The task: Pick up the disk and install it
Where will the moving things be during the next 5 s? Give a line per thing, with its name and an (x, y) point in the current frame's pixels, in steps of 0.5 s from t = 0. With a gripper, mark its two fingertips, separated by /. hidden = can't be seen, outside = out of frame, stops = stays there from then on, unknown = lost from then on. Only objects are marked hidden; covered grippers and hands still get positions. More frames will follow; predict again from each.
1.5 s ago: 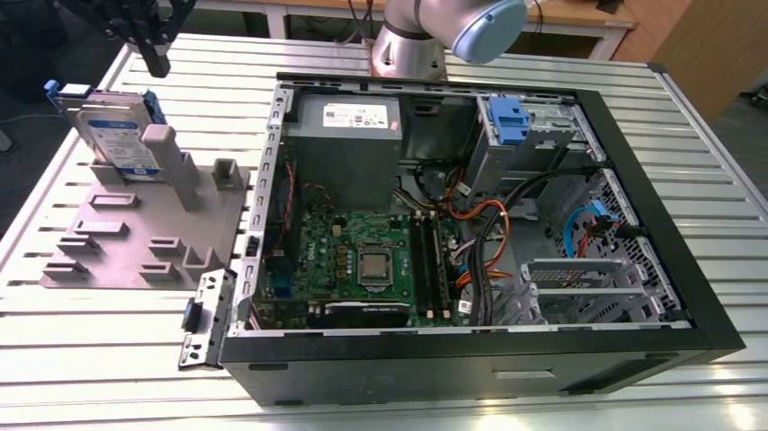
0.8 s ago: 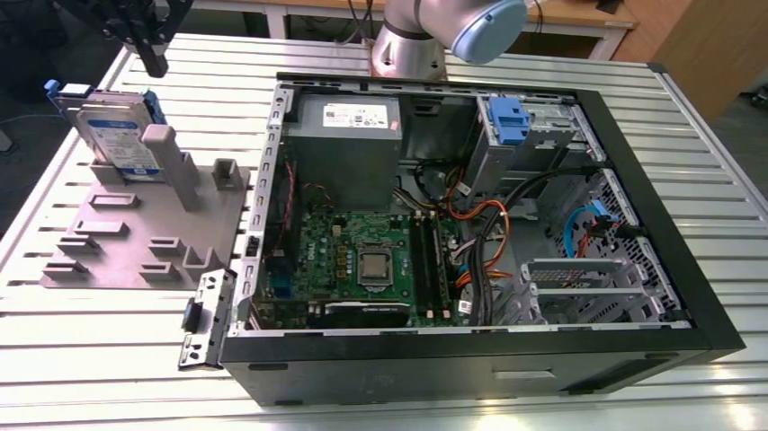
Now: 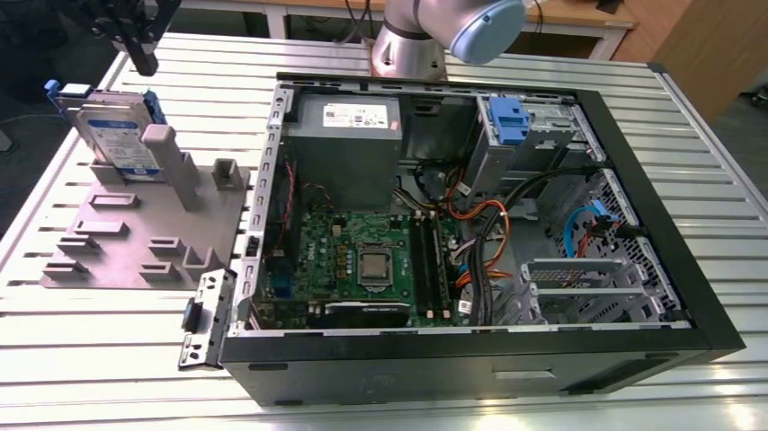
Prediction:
gripper: (157, 72)/(156, 72) (146, 71)/(145, 71) (137, 71)/(137, 71) (132, 72)/(132, 72) (132, 72)/(131, 72) (131, 72)/(131, 72) (129, 72)/(129, 72) (124, 72)/(123, 72) (119, 72)/(118, 72) stops

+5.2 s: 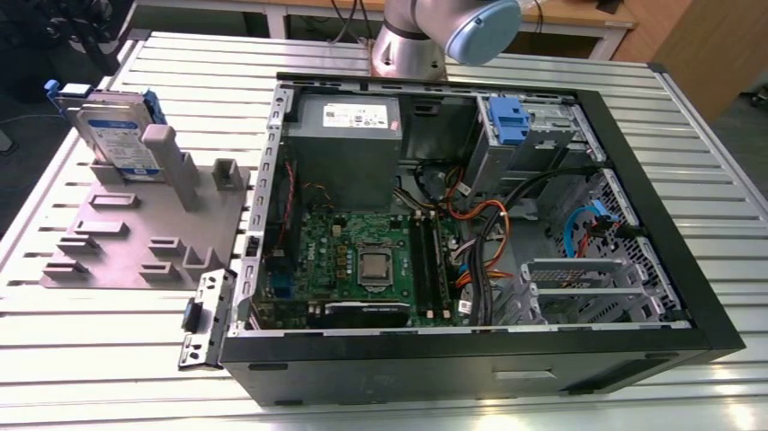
gripper: (117, 72)/(117, 72) (117, 72)/(116, 72) (116, 72)/(115, 72) (110, 71)/(109, 71) (98, 70)/(97, 70) (88, 71)/(87, 71) (83, 73)/(82, 73) (80, 76)/(80, 76) (78, 77)/(77, 77) stops

